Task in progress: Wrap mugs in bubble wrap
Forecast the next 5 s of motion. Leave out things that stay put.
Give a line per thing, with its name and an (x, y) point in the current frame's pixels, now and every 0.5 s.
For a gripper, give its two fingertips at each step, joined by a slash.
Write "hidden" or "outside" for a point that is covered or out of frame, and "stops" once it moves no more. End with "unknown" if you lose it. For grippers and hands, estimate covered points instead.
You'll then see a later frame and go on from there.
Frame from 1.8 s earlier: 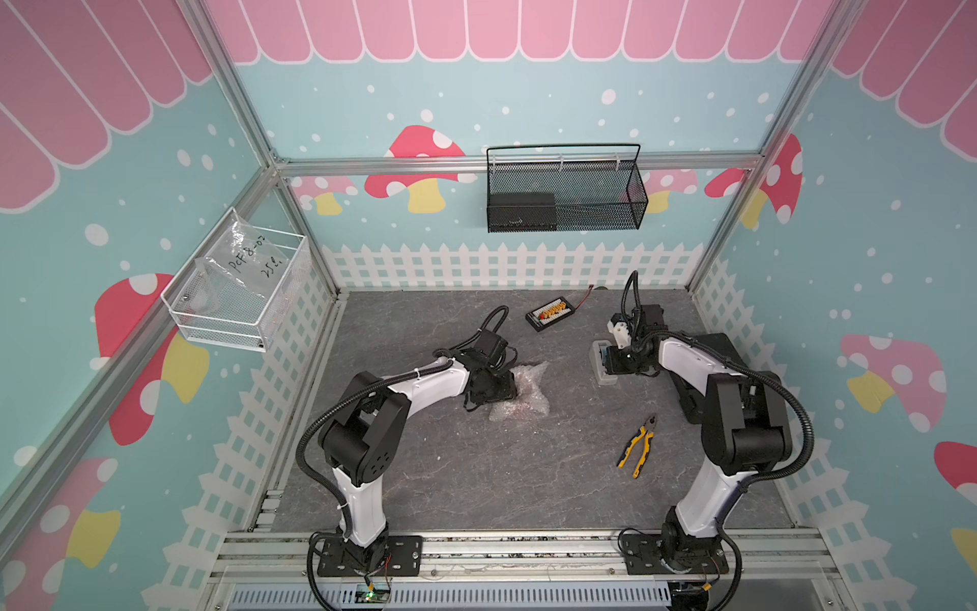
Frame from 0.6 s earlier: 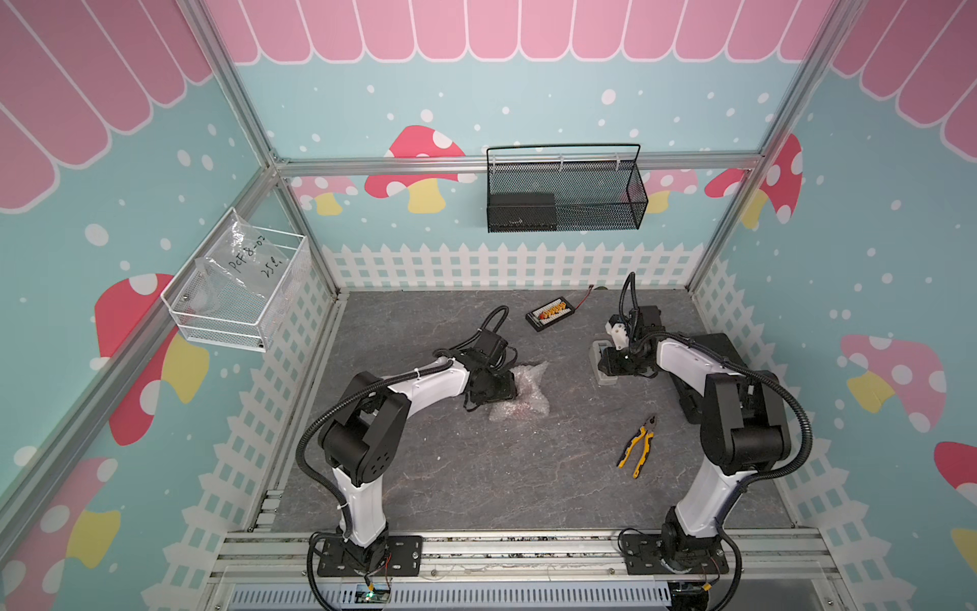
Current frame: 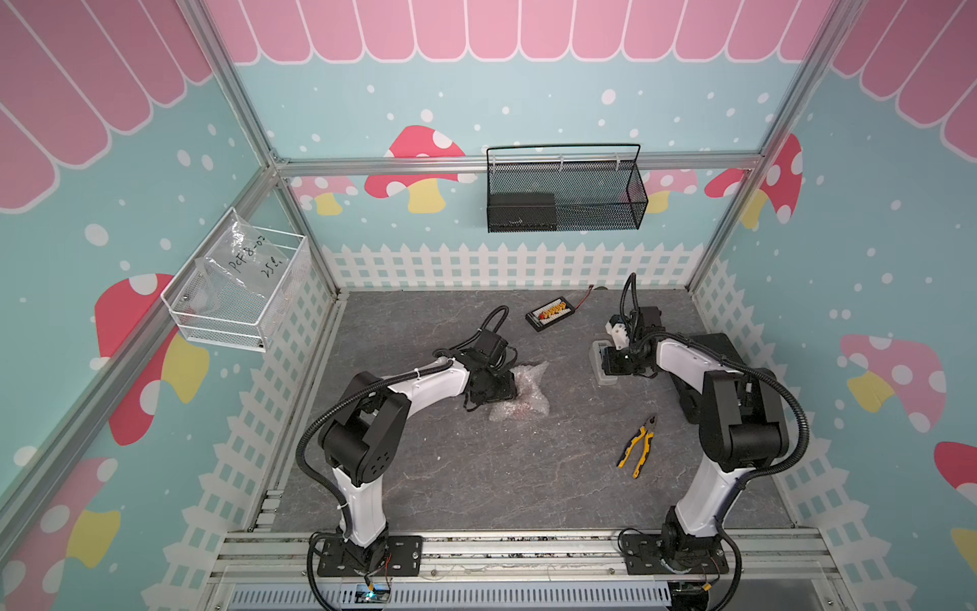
robot's right gripper: (603, 366)/(604, 366) (609, 363)/(610, 363) (622, 408)/(622, 408) (619, 437)/(624, 438) (613, 403)/(632, 405) (608, 385)/(622, 388) (602, 386)/(610, 388) (603, 379)/(606, 380) (606, 382)/(606, 382) (613, 394)/(613, 394) (622, 393)/(623, 393)

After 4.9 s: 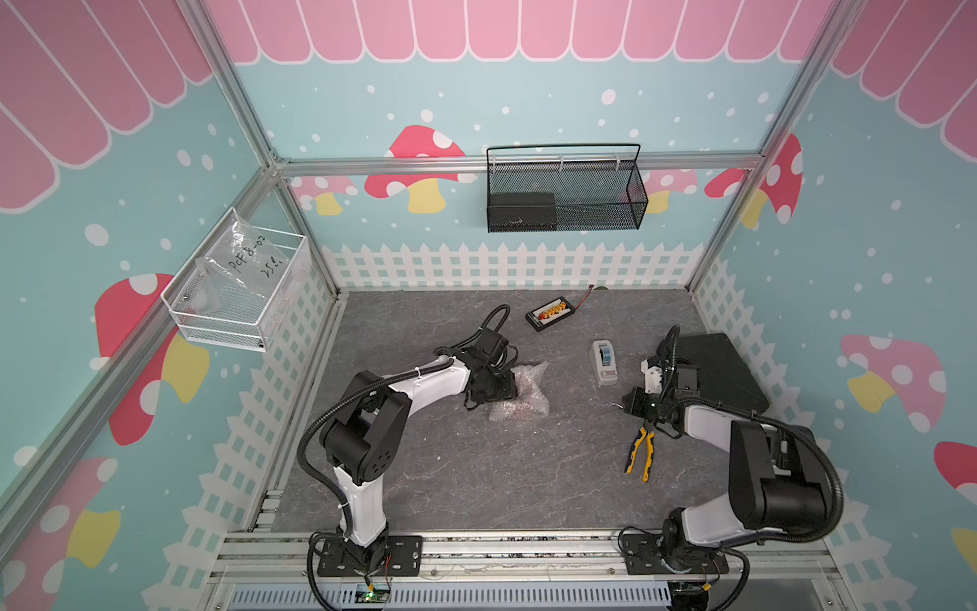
robot's left gripper: (498, 397)/(517, 395) (498, 397)/(517, 394) (498, 396)/(517, 394) (499, 395)/(518, 393) (502, 394)/(520, 391) (502, 394)/(521, 392) (502, 394)/(521, 392) (503, 394)/(521, 392) (504, 394)/(521, 392) (500, 393)/(520, 390) (491, 377)/(515, 370)
robot's right gripper: (623, 399)/(624, 399) (584, 377)/(584, 377) (528, 429)/(529, 428) (535, 419)/(536, 418) (530, 396)/(531, 396) (529, 390)/(530, 390) (528, 390)/(529, 389) (525, 391)/(525, 391) (519, 372)/(519, 371) stops

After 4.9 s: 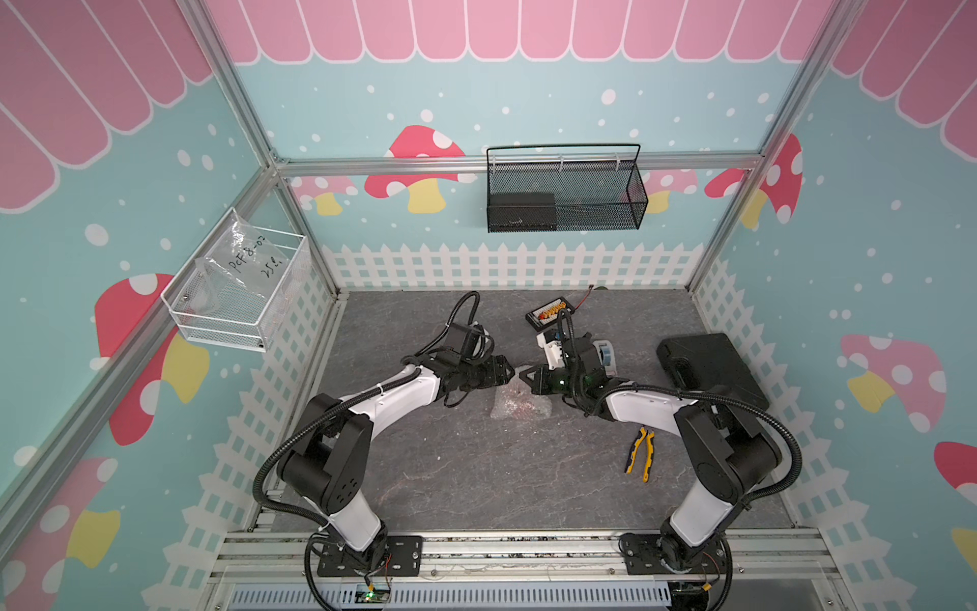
robot's left gripper: (489, 378)/(513, 373) (500, 373)/(522, 366) (504, 375)/(524, 367) (505, 373)/(524, 367) (503, 377)/(522, 370) (495, 371)/(517, 363) (491, 409)/(515, 401) (511, 406)/(518, 403) (514, 402)/(515, 401) (509, 400)/(521, 392) (514, 387)/(540, 379)
robot's right gripper: (521, 374)/(521, 374) (521, 374)/(521, 374) (522, 375)/(522, 375) (519, 376)/(526, 376) (517, 375)/(530, 372) (524, 382)/(535, 379) (531, 384)/(532, 384) (520, 388)/(520, 388) (523, 397)/(524, 397) (522, 407)/(522, 407) (522, 408)/(523, 408)

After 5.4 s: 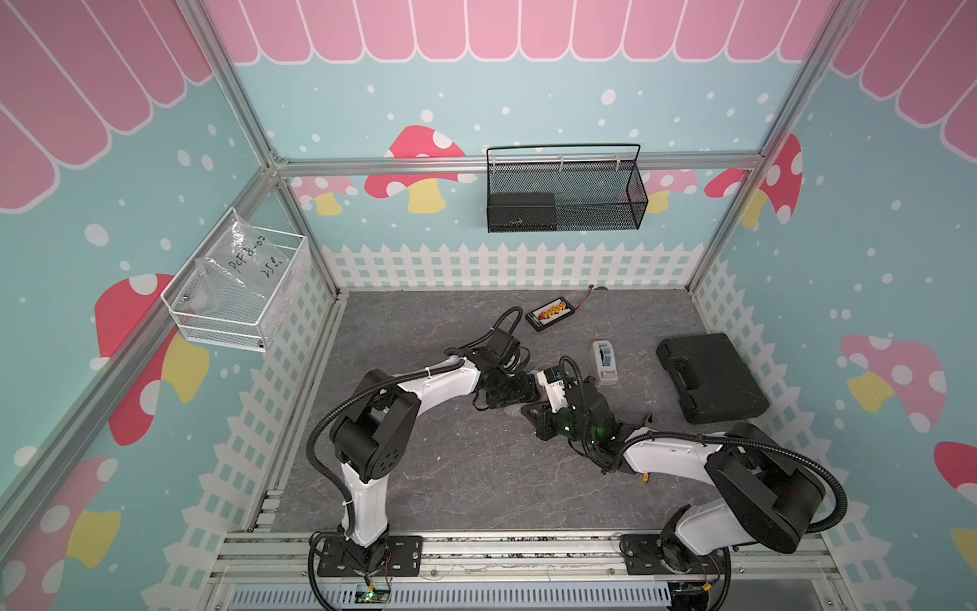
robot's left gripper: (513, 403)/(539, 398) (512, 401)/(537, 397) (512, 401)/(537, 397) (512, 401)/(537, 397) (512, 401)/(537, 397) (513, 401)/(538, 396) (515, 399)/(539, 394) (514, 399)/(540, 393) (498, 369)/(529, 360) (413, 377)/(447, 360) (407, 378)/(441, 361)
robot's right gripper: (522, 409)/(524, 408) (540, 380)/(555, 373) (563, 375)/(581, 372) (555, 387)/(572, 383) (539, 398)/(547, 395) (533, 406)/(534, 406) (539, 420)/(539, 420) (542, 398)/(552, 393) (571, 382)/(592, 377) (553, 384)/(577, 377) (554, 378)/(581, 370)

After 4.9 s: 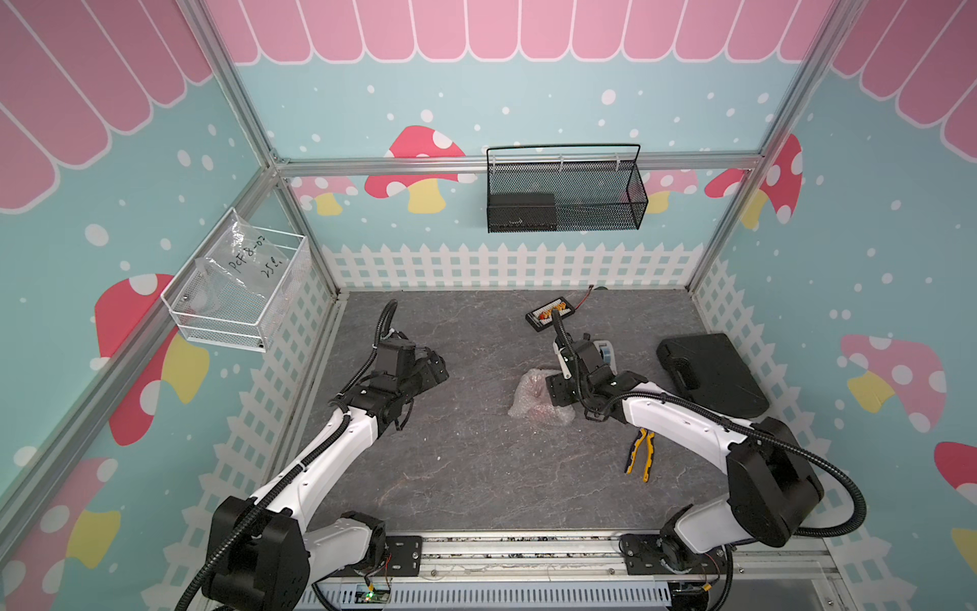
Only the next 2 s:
robot's left gripper: (409, 378)/(442, 361) (380, 372)/(416, 355) (358, 383)/(397, 371) (379, 378)/(417, 377) (374, 359)/(411, 356)
robot's right gripper: (549, 384)/(574, 376) (628, 351)/(672, 352) (689, 387)/(732, 406) (682, 381)/(723, 398) (678, 368)/(719, 383)

